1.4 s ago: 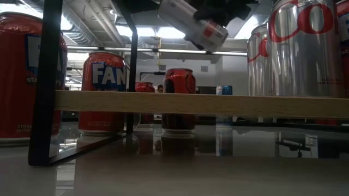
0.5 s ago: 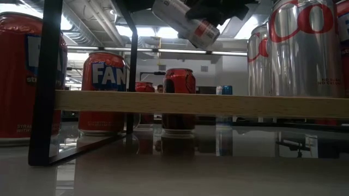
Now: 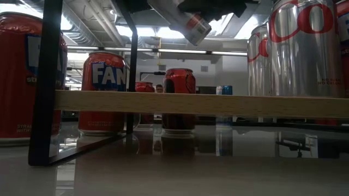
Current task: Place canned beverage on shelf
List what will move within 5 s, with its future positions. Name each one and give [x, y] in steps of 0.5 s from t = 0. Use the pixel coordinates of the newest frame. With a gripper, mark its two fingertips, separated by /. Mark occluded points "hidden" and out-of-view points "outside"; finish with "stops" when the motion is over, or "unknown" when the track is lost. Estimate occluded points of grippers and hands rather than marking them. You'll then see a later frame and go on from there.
slim white beverage can: [179, 16] [179, 16] [179, 15] [181, 20] [186, 32] [191, 45] [190, 69] [185, 90] [184, 96] stops
robot's left gripper: [161, 4]/outside [163, 3]/outside [167, 1]/outside [167, 1]/outside [163, 8]/outside [182, 18]/[192, 8] [182, 61]/[196, 56] [178, 75]/[194, 69] [178, 82]/[193, 78] stops
robot's right gripper: [177, 4]/[170, 21] [178, 3]/[170, 21] [177, 5]/[170, 22] [177, 4]/[169, 24] [194, 11]/[189, 28] [208, 13]/[205, 27] [216, 17]/[213, 25] stops

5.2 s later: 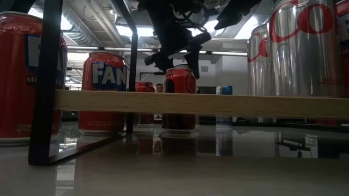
robot's left gripper: [179, 81]/[195, 77] [180, 81]/[196, 76] [179, 81]/[200, 74] [180, 68]/[200, 59] [179, 61]/[197, 53] [165, 55]/[177, 51] [164, 61]/[173, 60] [167, 73]/[176, 73] [169, 75]/[178, 74] [170, 74]/[180, 72] [165, 74]/[174, 74]
robot's right gripper: [215, 17]/[213, 26] [215, 17]/[213, 26] [216, 18]/[214, 26] [220, 21]/[217, 30] [224, 23]/[220, 33] [224, 33]/[218, 42] [214, 49]/[211, 56] [204, 66]/[203, 70] [199, 75]/[200, 77] [197, 75]/[200, 75] [203, 76]/[206, 75]

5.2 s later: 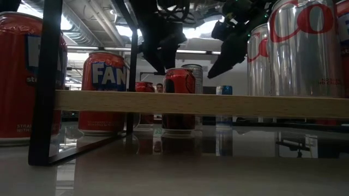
slim white beverage can: [191, 97] [191, 97] [193, 97] [194, 97] [194, 97] [194, 97] [194, 97] [194, 97] [194, 97] [194, 97] [209, 85]
robot's left gripper: [164, 74]/[173, 75] [170, 74]/[180, 72] [174, 72]/[183, 69] [167, 74]/[176, 73] [160, 69]/[169, 67] stops
robot's right gripper: [207, 71]/[207, 74] [203, 70]/[203, 76] [200, 73]/[205, 76] [203, 68]/[207, 71] [200, 29]/[197, 43] [192, 48]/[189, 61] [189, 60]/[188, 70] [189, 66]/[188, 75] [189, 66]/[188, 75] [189, 67]/[188, 74] [197, 58]/[195, 65]

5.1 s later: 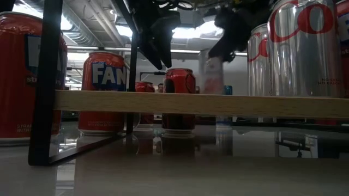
slim white beverage can: [212, 82] [263, 53] hidden hidden hidden hidden [272, 53] [276, 52] hidden hidden hidden
robot's left gripper: [161, 69]/[169, 67] [161, 69]/[169, 67] [161, 69]/[170, 67] [161, 69]/[171, 66] [161, 69]/[171, 66] [161, 69]/[171, 66] [161, 69]/[171, 66] [165, 66]/[174, 63] [167, 65]/[176, 62] [171, 63]/[181, 59] [171, 63]/[181, 59]
robot's right gripper: [205, 53]/[202, 61] [257, 15]/[251, 27] [300, 6]/[289, 22] [310, 18]/[296, 36] [304, 11]/[291, 30] [288, 19]/[277, 35] [268, 7]/[255, 23] [277, 16]/[266, 29] [312, 18]/[295, 34] [331, 13]/[309, 30] [347, 8]/[319, 27]

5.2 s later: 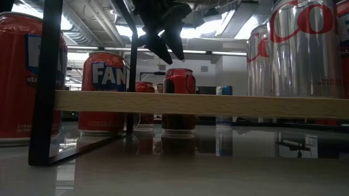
robot's left gripper: [172, 63]/[182, 59] [172, 63]/[183, 59] [172, 63]/[183, 59] [172, 63]/[183, 59] [173, 62]/[184, 58] [174, 62]/[185, 57] [174, 62]/[185, 57] [174, 62]/[185, 57] [171, 63]/[188, 56] [171, 62]/[190, 55] [185, 53]/[206, 41]
robot's right gripper: outside/[322, 30] outside/[322, 32] outside/[325, 32] outside/[327, 33] outside/[330, 39] outside/[320, 31] outside/[308, 17] outside/[297, 14] outside/[296, 13] outside/[288, 8] outside/[287, 7]

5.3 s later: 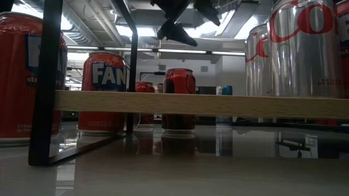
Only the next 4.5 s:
red and black soda can: [179, 101] [179, 101] [179, 101] [179, 101] [179, 101] [179, 101] [180, 101] [181, 98] [187, 86] [201, 63]
robot's left gripper: [196, 44]/[218, 25] [179, 40]/[205, 18] [166, 61]/[197, 45] [167, 75]/[199, 63] [166, 85]/[199, 75] [165, 94]/[200, 85] [169, 92]/[196, 85] [171, 91]/[195, 85] [178, 79]/[198, 69] [195, 54]/[211, 35]

